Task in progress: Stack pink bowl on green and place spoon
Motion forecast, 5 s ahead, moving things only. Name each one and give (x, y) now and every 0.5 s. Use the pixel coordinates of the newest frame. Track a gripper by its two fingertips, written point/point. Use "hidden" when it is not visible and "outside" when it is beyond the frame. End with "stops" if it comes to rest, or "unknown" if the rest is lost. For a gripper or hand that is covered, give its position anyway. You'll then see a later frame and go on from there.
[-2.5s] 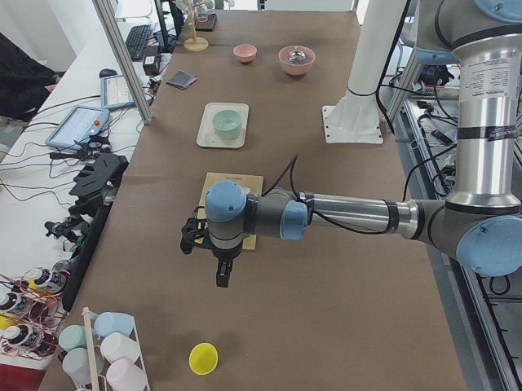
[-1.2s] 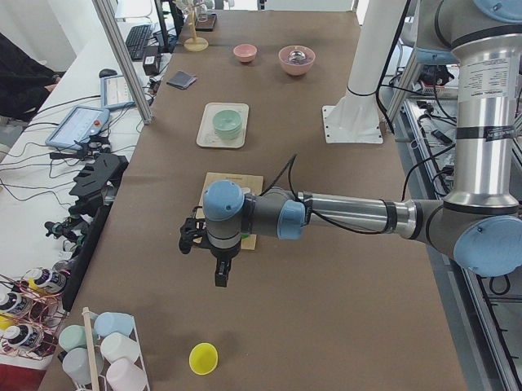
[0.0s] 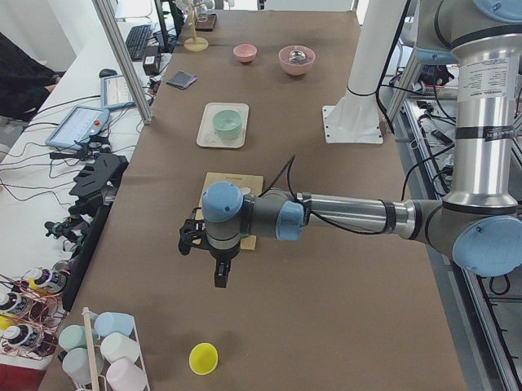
robot's left gripper: (223, 282)/(229, 252) (223, 281)/(228, 252) (218, 274)/(225, 245) (212, 264)/(221, 236) (196, 251)/(208, 225) (193, 244)/(206, 219) (196, 241)/(208, 217) (195, 235)/(204, 210) (197, 226)/(205, 202) (198, 224)/(205, 200) (197, 217)/(204, 194)
robot's right gripper: (263, 6)/outside (263, 6)/outside (261, 5)/outside (257, 5)/outside (256, 5)/outside (254, 9)/(256, 3) (248, 20)/(248, 14) (241, 35)/(241, 29) (242, 44)/(243, 38) (245, 46)/(246, 41) (245, 47)/(245, 46)

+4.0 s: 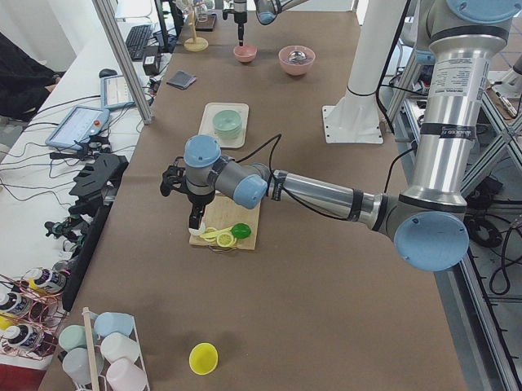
small pink bowl: (245, 53) (244, 54) (242, 54) (236, 51) (228, 47) (225, 46) stops
robot's left gripper: (197, 226)/(205, 202) (198, 224)/(205, 200) (197, 217)/(204, 193) (207, 198)/(211, 177) (212, 191)/(216, 172) (219, 195)/(222, 179) (219, 199)/(222, 182) (221, 197)/(224, 182) (224, 198)/(226, 188) stops
robot's right gripper: (242, 44)/(243, 38) (245, 46)/(246, 41) (245, 47)/(245, 46) (239, 43)/(239, 43) (231, 40)/(231, 40) (227, 39)/(227, 39) stops

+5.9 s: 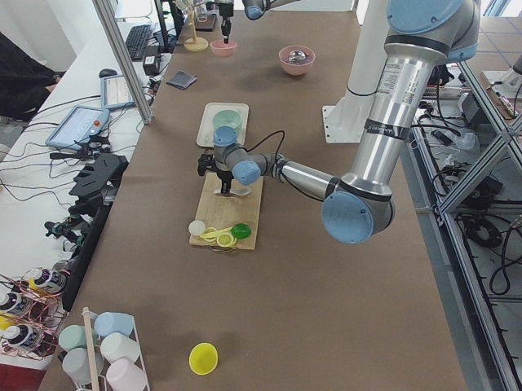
small pink bowl: (223, 48) (224, 48) (224, 48) (224, 48) (224, 50) (222, 63) (219, 76) (219, 92) (221, 103) (224, 108) (226, 111)
white spoon: (234, 191) (234, 191) (234, 191) (234, 191) (234, 188) (235, 178) (237, 168) (237, 165) (236, 166) stops
robot's left gripper: (227, 196)/(228, 188) (228, 195)/(230, 187) (229, 195)/(231, 188) (230, 196)/(231, 189) (230, 192)/(230, 188) (236, 176)/(237, 172) (235, 166)/(235, 162) (233, 167)/(234, 163) (231, 170)/(232, 166) stops
robot's right gripper: (227, 42)/(227, 42) (227, 42)/(227, 42) (227, 42)/(227, 42) (227, 42)/(227, 42) (227, 42)/(227, 42) (226, 42)/(226, 42) (222, 63)/(223, 63) (226, 86)/(226, 86) (226, 100)/(226, 100) (229, 103)/(230, 103) (233, 106)/(233, 106)

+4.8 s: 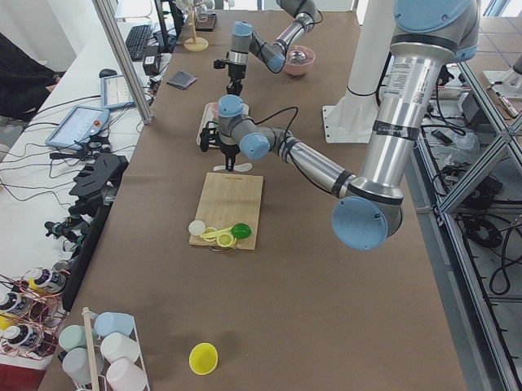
white spoon: (234, 168) (234, 168) (234, 168) (229, 155) (223, 139) (222, 131) (220, 122) (219, 121) hidden hidden hidden
robot's left gripper: (231, 171)/(231, 167) (230, 171)/(231, 167) (230, 171)/(231, 167) (229, 168)/(230, 164) (219, 137)/(220, 133) (215, 118)/(216, 114) (219, 113)/(219, 110) (218, 113)/(221, 103) (218, 121)/(222, 104) (206, 142)/(211, 125) (190, 190)/(199, 171)
robot's right gripper: (232, 106)/(233, 105) (233, 106)/(233, 106) (233, 106)/(233, 106) (228, 105)/(235, 102) (224, 96)/(232, 94) (222, 81)/(228, 79) (222, 76)/(227, 73) (222, 76)/(228, 73) (220, 70)/(225, 67) (221, 45)/(224, 38) (235, 19)/(234, 10)

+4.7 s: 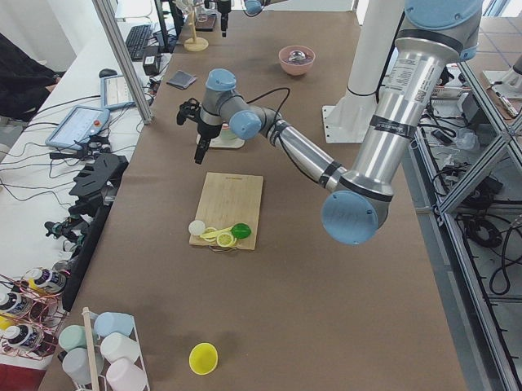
robot's left gripper: (198, 163)/(205, 146) (190, 208)/(198, 187) (206, 251)/(211, 226) (218, 264)/(221, 239) (224, 271)/(226, 245) (227, 276)/(231, 250) (229, 280)/(234, 253) stops
robot's right gripper: (225, 35)/(227, 27) (242, 12)/(241, 4) (246, 9)/(246, 2) (245, 8)/(246, 2) stops

